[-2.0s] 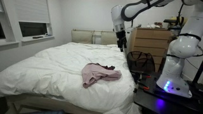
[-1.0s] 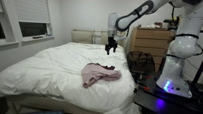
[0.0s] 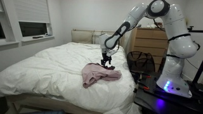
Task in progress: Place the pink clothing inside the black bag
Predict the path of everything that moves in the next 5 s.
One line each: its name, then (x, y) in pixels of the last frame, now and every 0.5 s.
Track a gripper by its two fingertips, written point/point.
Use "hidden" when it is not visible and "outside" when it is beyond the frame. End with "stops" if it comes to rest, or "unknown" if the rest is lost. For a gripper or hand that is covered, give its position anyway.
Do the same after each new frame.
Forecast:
pink clothing: (99, 75) (99, 75) (99, 75) (99, 75) (99, 75) (100, 74) (101, 72) (105, 65) (110, 59) (117, 52) (131, 48)
gripper: (110, 64)/(105, 68) (110, 68)/(105, 72) (112, 70)/(107, 74) (114, 72)/(109, 76) (113, 75)/(110, 78) (111, 74)/(111, 75) (113, 66)/(113, 66) (114, 51)/(114, 51) (115, 38)/(115, 38) (122, 29)/(122, 29) (132, 25)/(131, 25)

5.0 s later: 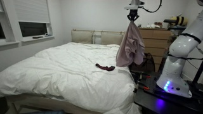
pink clothing: (131, 48) (135, 46) (138, 47) (140, 49) (141, 51) (139, 53) (136, 55) (132, 64) stops
gripper: (132, 25)/(131, 25) (140, 25)/(140, 25) (148, 26)/(148, 26) (151, 29)/(151, 29) (149, 32)/(149, 32) (140, 37)/(140, 37) (135, 40)/(135, 40) (134, 41)/(131, 39) (130, 39)/(124, 38) (127, 44)/(121, 44) (127, 51)/(121, 51)

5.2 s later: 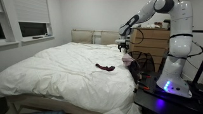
pink clothing: (132, 65) (132, 65) (132, 65) (132, 65) (132, 65) (132, 65) (132, 66) (132, 66) (132, 64) (132, 62) (132, 60)
gripper: (127, 52)/(121, 52) (127, 57)/(123, 55) (132, 58)/(129, 55) (136, 56)/(134, 52) (132, 57)/(130, 53) (131, 61)/(129, 57) (128, 62)/(127, 60) (127, 60)/(127, 59) (128, 57)/(128, 56) (130, 50)/(130, 50) (133, 46)/(133, 46)

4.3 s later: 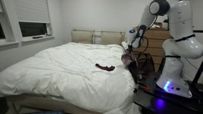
pink clothing: (131, 63) (132, 60) (133, 58) (134, 57) (134, 57) (135, 56) (136, 57) (138, 59) (138, 64) (137, 70) (137, 73)
gripper: (129, 53)/(129, 52) (132, 47)/(132, 47) (135, 45)/(135, 44) (137, 43)/(137, 43) (137, 44)/(136, 43) (139, 40)/(139, 40) (143, 40)/(143, 40) (144, 45)/(144, 45) (143, 46)/(143, 44) (140, 42)/(139, 38) (135, 41)/(134, 37)

